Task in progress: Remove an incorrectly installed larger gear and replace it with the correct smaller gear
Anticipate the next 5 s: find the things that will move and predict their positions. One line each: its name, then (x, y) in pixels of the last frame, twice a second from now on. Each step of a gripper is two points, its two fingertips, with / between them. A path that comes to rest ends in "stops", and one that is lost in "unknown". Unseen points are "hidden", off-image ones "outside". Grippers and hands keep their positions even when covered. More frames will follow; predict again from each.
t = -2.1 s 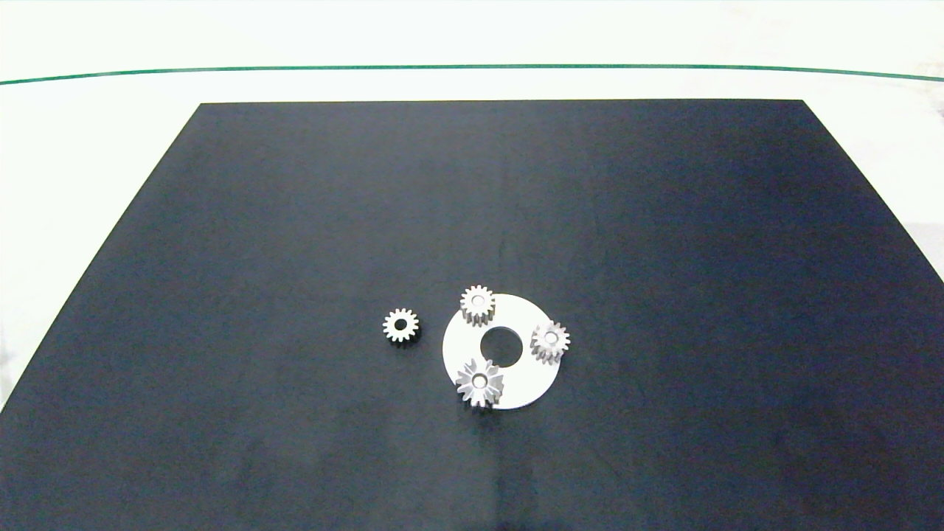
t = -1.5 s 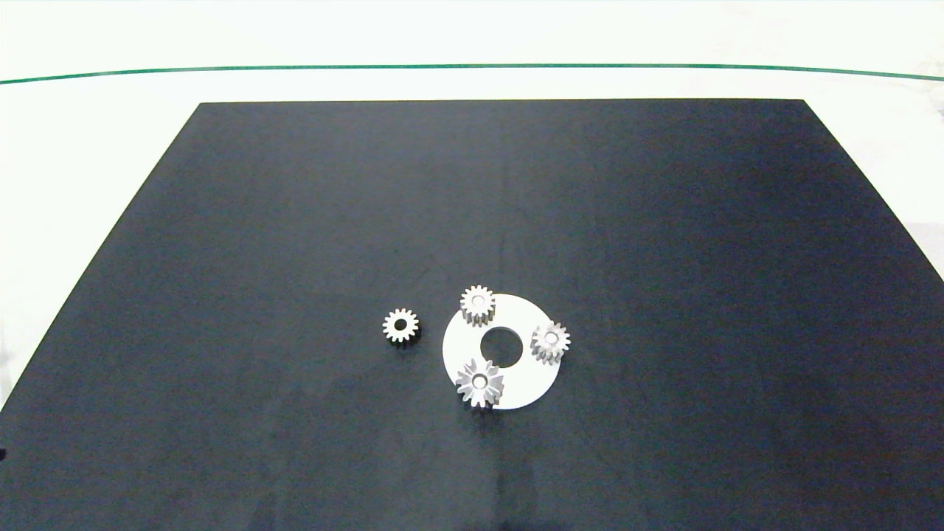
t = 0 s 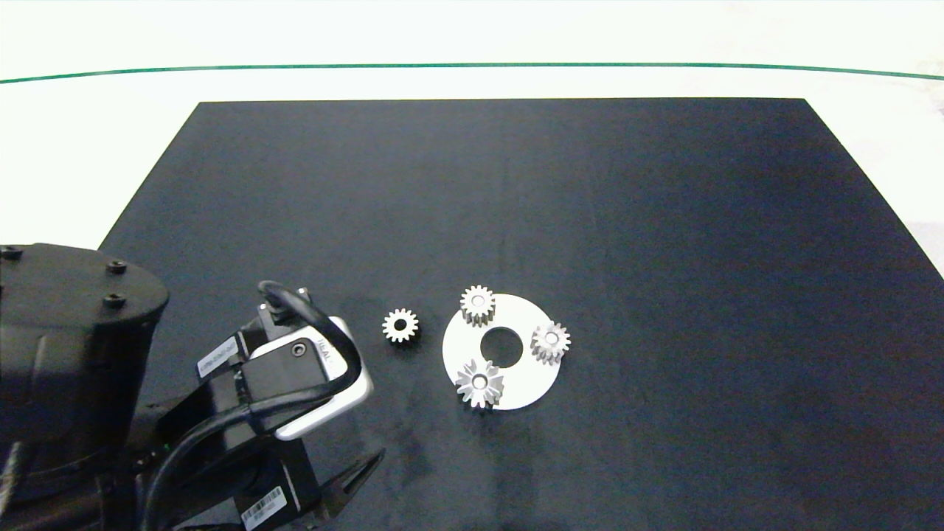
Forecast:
robot's left gripper: (331, 335)/(376, 447) (391, 333)/(431, 444) (445, 344)/(482, 448) (480, 345)/(515, 444) (483, 342)/(516, 436) (470, 346)/(498, 432) (472, 355)/(496, 427) (478, 360)/(497, 415) (474, 367)/(488, 410) (478, 376)/(487, 404) (478, 377)/(487, 402)

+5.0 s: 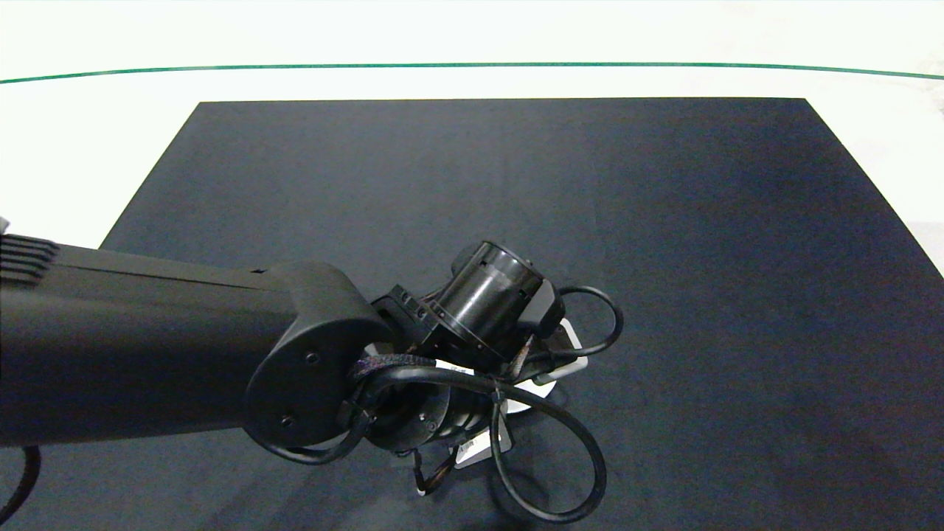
robot's left gripper: (478, 377)/(487, 402) (475, 373)/(484, 400) (475, 368)/(484, 395) (472, 371)/(480, 398) (461, 339)/(495, 433) (463, 343)/(496, 435) (464, 346)/(498, 436) (468, 352)/(498, 431) (471, 358)/(496, 423) (473, 364)/(493, 416) (477, 367)/(492, 406)

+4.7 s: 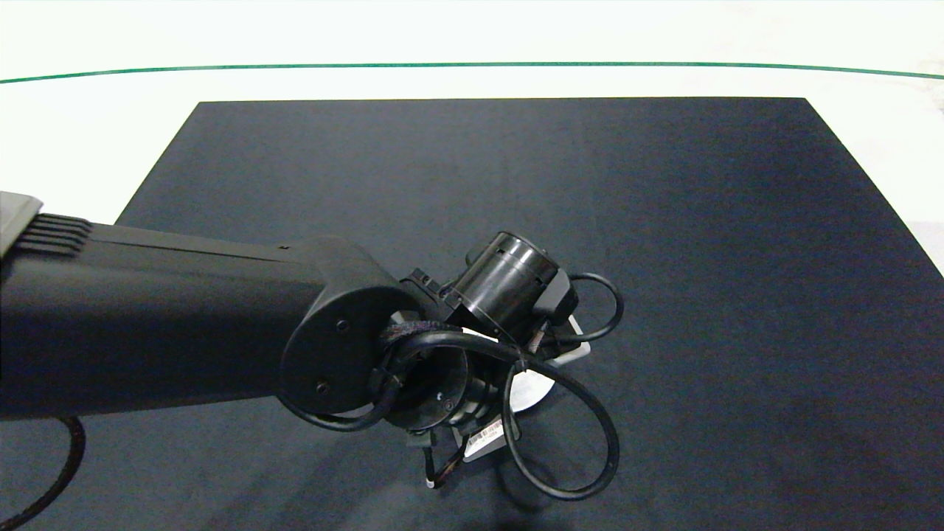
robot's left gripper: (475, 364)/(494, 412) (478, 369)/(492, 403) (479, 373)/(490, 399) (480, 364)/(491, 389) (472, 366)/(483, 393) (470, 366)/(480, 393) (453, 332)/(494, 426) (453, 334)/(494, 424) (455, 343)/(496, 430) (457, 345)/(498, 431) (454, 349)/(491, 425)

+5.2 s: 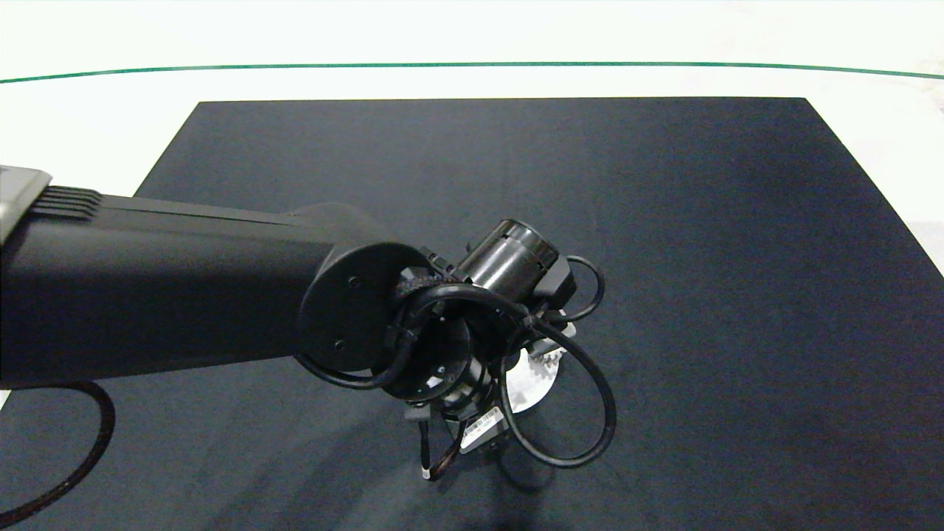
robot's left gripper: (456, 352)/(490, 423) (461, 360)/(488, 417) (463, 366)/(485, 411) (465, 374)/(481, 405) (467, 381)/(478, 402) (469, 379)/(480, 400) (472, 376)/(483, 397) (478, 375)/(490, 396) (491, 362)/(503, 384) (433, 339)/(447, 360) (338, 360)/(351, 380)

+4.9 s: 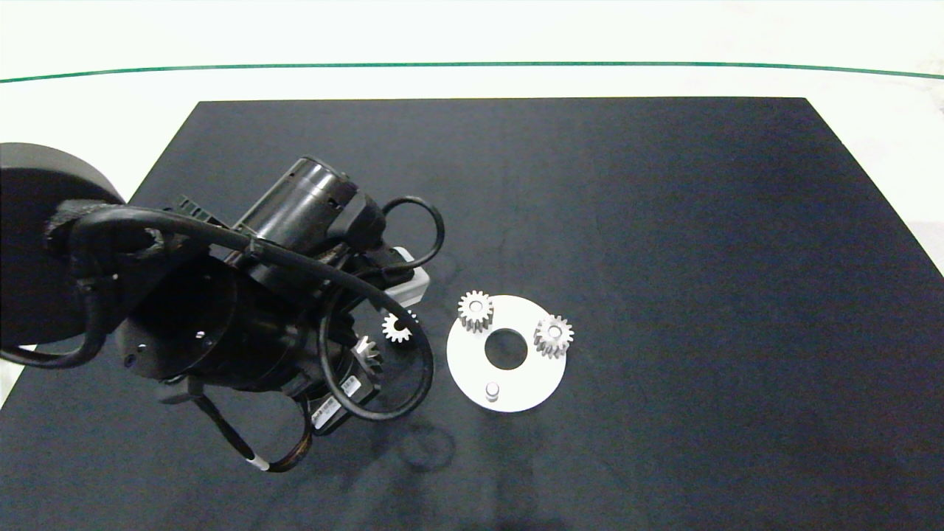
large silver gear: (357, 358) (334, 372) (311, 386) (311, 386) hidden (311, 386) stops
robot's left gripper: (346, 356)/(359, 376) (294, 366)/(309, 383) (280, 369)/(295, 385) (262, 341)/(326, 399) (308, 331)/(380, 372) (334, 314)/(405, 347) (348, 309)/(418, 341) (358, 311)/(427, 346) (362, 309)/(428, 344) (373, 314)/(428, 344) (379, 315)/(423, 339)

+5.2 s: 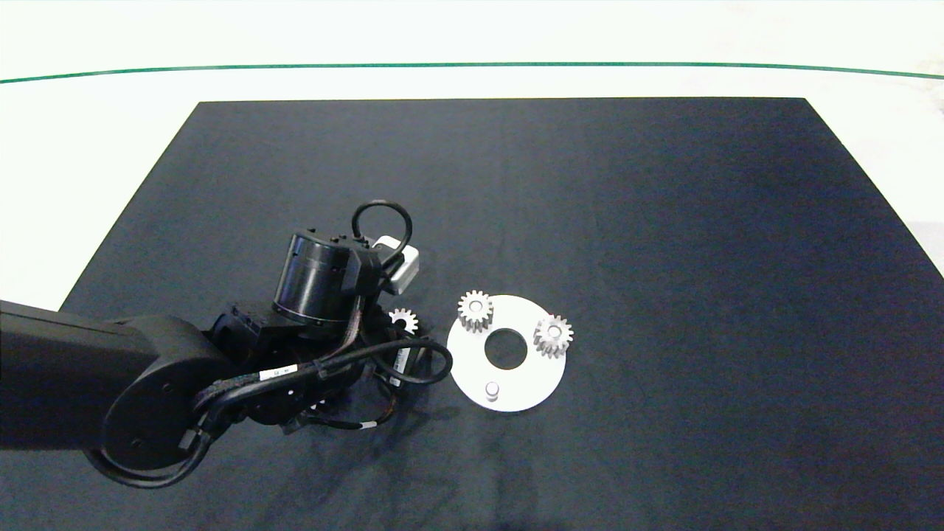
small silver gear: (400, 326) (400, 326) (401, 326) (403, 324) (403, 319) (399, 322) (419, 348) (460, 401) hidden hidden hidden
robot's left gripper: (381, 316)/(421, 339) (390, 318)/(420, 335) (396, 321)/(415, 332) (400, 324)/(412, 331) (402, 320)/(415, 327) (392, 317)/(407, 326) (412, 342)/(428, 354) (462, 388)/(481, 401) (503, 397)/(520, 410) (494, 390)/(510, 402) (483, 382)/(499, 394)

